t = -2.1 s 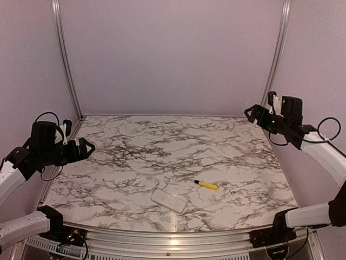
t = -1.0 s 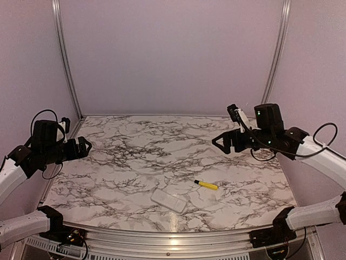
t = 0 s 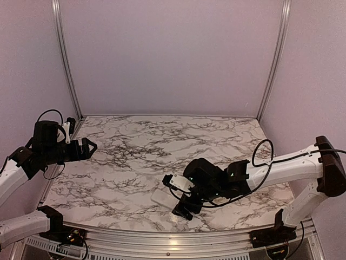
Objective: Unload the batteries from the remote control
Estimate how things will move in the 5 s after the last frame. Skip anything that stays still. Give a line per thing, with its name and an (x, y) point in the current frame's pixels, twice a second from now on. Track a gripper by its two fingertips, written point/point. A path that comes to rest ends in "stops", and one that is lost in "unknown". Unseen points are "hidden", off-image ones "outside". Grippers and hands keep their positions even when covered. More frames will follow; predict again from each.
white remote control: (169, 201) (169, 201) (169, 201) (169, 201) (169, 201) (168, 201) (166, 194) (162, 175) (162, 163) (164, 160) (165, 158)
robot's left gripper: (80, 150)/(96, 147) (80, 150)/(97, 147) (80, 150)/(97, 147) (80, 150)/(97, 147) (80, 150)/(97, 147) (79, 151)/(96, 147) (79, 146)/(95, 142) (88, 143)/(99, 136) (101, 138)/(106, 127) (130, 145)/(135, 134) (148, 146)/(153, 136)
robot's right gripper: (173, 212)/(184, 191) (171, 212)/(182, 192) (167, 214)/(178, 195) (168, 210)/(179, 192) (169, 210)/(176, 197) (169, 210)/(174, 200) (168, 205)/(173, 194) (164, 185)/(169, 173) (168, 172)/(171, 158) (170, 172)/(173, 158) (172, 168)/(176, 155)

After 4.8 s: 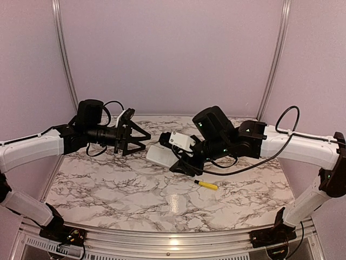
white remote control: (165, 159) (165, 157) (166, 154) (168, 151) (157, 147) (159, 139) (177, 127) (186, 121) (189, 119) stops
white battery cover: hidden hidden hidden (182, 155) (169, 153) (172, 144) (191, 133) (200, 124) (203, 122) stops
robot's left gripper: (145, 147)/(150, 137) (154, 155)/(159, 146) (163, 159)/(165, 157) (168, 156)/(169, 154) (152, 145)/(155, 144) (153, 146)/(156, 146) (175, 132)/(176, 130) (182, 123)/(183, 121) (184, 122)/(185, 120) (186, 126)/(187, 123) (186, 125)/(187, 123)
robot's right gripper: (171, 169)/(175, 155) (171, 168)/(176, 154) (170, 165)/(175, 152) (175, 164)/(184, 144) (182, 148)/(199, 127) (196, 120)/(214, 116) (201, 117)/(211, 125) (200, 117)/(207, 125) (200, 119)/(206, 125) (200, 122)/(203, 125) (201, 122)/(204, 125)

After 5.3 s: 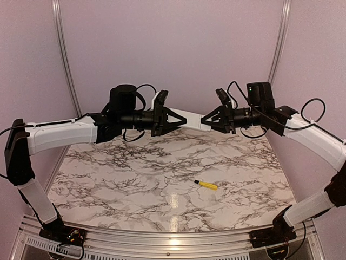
white remote control: (190, 120) (190, 120) (189, 119) (187, 121) (185, 122) (183, 122) (181, 123) (179, 124) (171, 130) (163, 142) (159, 153)
white battery cover: (205, 123) (205, 122) (204, 123) (202, 124) (201, 125) (199, 126) (197, 125) (197, 124) (207, 121) (218, 122) hidden
robot's left gripper: (185, 124)/(186, 122) (184, 123)/(185, 121) (183, 123)/(185, 121) (182, 125)/(183, 123) (180, 125)/(181, 123) (178, 127)/(180, 125) (177, 129)/(179, 127) (175, 128)/(177, 126) (166, 135)/(168, 134) (160, 148)/(162, 147) (156, 157)/(158, 156)
robot's right gripper: (201, 121)/(203, 124) (200, 122)/(203, 126) (200, 122)/(204, 127) (201, 125)/(203, 128) (200, 127)/(204, 131) (200, 129)/(201, 131) (200, 128)/(200, 129) (199, 127)/(199, 127) (208, 119)/(209, 119) (220, 132)/(221, 132) (225, 154)/(226, 154)

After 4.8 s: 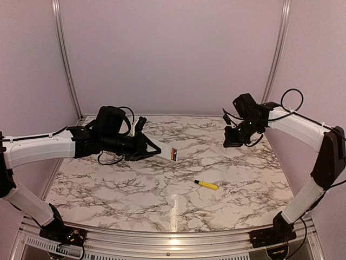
white remote control: (160, 148) (155, 161) (152, 169) (153, 175) (157, 183) (157, 191) stops
yellow-handled screwdriver: (204, 184) (204, 184) (204, 184) (204, 184) (204, 184) (204, 184) (204, 184) (204, 184) (201, 183) (197, 178) (184, 169)
robot's left gripper: (158, 153)/(160, 152) (153, 166)/(155, 164) (150, 173)/(152, 172) (151, 179)/(152, 178) (157, 188)/(159, 186) (155, 193)/(160, 189) (147, 198)/(158, 192) (141, 195)/(157, 190) (131, 188)/(149, 184) (122, 171)/(139, 166) (143, 161)/(153, 156)
robot's right gripper: (225, 146)/(225, 146) (224, 166)/(225, 166) (216, 170)/(221, 170) (209, 170)/(219, 169) (207, 180)/(220, 175) (205, 187)/(217, 181) (205, 191)/(215, 185) (205, 194)/(214, 188) (206, 191)/(208, 189) (201, 186)/(203, 184) (185, 173)/(186, 171)

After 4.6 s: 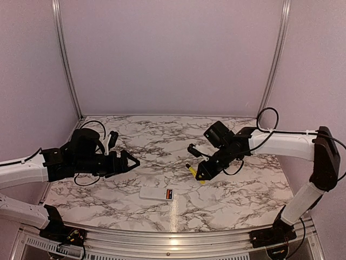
yellow-handled screwdriver: (194, 172) (180, 168) (172, 166) (172, 166) (172, 164) (170, 160) (170, 150) (172, 131) (176, 111) (183, 101) (188, 99)
robot's left gripper: (125, 168)/(139, 163) (150, 159)/(158, 153) (158, 158)/(163, 155) (160, 158)/(162, 157) (162, 155)/(163, 155) (160, 151)/(160, 151) (157, 142)/(157, 142) (157, 124)/(157, 124) (159, 99)/(159, 99) (167, 95)/(167, 95) (171, 95)/(171, 95)
robot's right gripper: (197, 179)/(199, 177) (181, 173)/(182, 171) (177, 174)/(178, 172) (178, 174)/(179, 172) (177, 173)/(179, 171) (169, 172)/(183, 158) (178, 138)/(195, 132) (193, 107)/(202, 116) (195, 90)/(196, 107) (197, 82)/(194, 99) (192, 87)/(190, 98)

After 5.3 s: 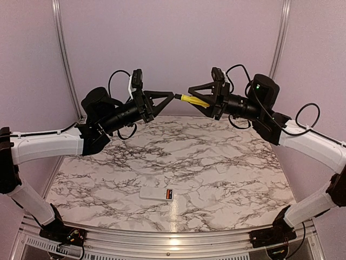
yellow-handled screwdriver: (190, 99) (191, 100) (192, 101) (195, 100) (202, 105) (209, 118) (212, 122) (216, 124) (212, 129) (205, 129) (203, 127)
robot's left gripper: (173, 96)/(173, 96) (175, 95)/(175, 95) (176, 96)/(176, 96) (162, 110)/(169, 102) (107, 128)/(127, 122) (108, 147)/(128, 149) (125, 156)/(138, 173) (143, 171)/(148, 191) (153, 175)/(155, 196) (155, 183)/(155, 202) (158, 187)/(157, 202)
robot's right gripper: (189, 90)/(188, 98) (187, 94)/(187, 99) (187, 95)/(187, 98) (191, 98)/(191, 100) (200, 106)/(202, 107) (206, 117)/(208, 118) (209, 122)/(211, 122) (213, 125)/(215, 125) (211, 129)/(213, 129) (202, 127)/(204, 128) (198, 128)/(200, 129)

